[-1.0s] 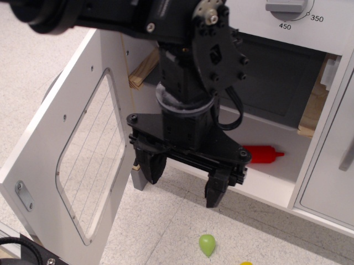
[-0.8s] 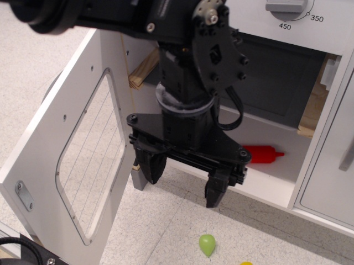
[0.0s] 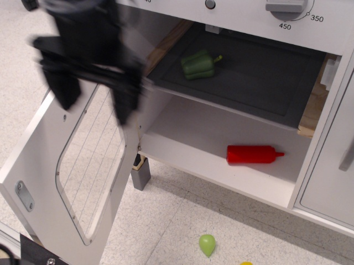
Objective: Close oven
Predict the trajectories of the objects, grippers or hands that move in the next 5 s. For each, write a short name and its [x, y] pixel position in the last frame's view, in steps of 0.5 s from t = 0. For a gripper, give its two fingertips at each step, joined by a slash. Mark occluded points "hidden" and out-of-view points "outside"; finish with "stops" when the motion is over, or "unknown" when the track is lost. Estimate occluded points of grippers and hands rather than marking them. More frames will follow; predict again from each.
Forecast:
white oven door with window: [82, 153] [82, 153] [82, 153] [98, 156] [131, 156] [157, 150] [171, 145] [183, 140] [183, 140] [187, 137] [199, 125]
black robot gripper: [67, 109]/[123, 125] [18, 92]/[67, 105] [13, 124]/[61, 135] [50, 138]/[104, 149] [107, 144]/[165, 152] [140, 143]/[199, 151] [143, 141]/[203, 152] [145, 148]/[202, 162] [140, 188]/[184, 211] [184, 172]/[231, 189] [231, 159]/[278, 173]

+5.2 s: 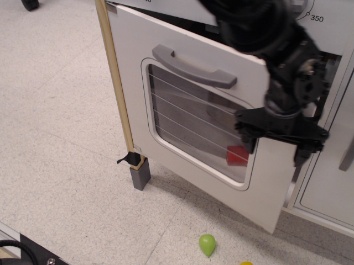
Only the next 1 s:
white oven door with window: [204, 121] [209, 111] [212, 107]
black robot gripper: [250, 153]/[298, 167] [262, 137]/[307, 145] [263, 129]/[308, 134]

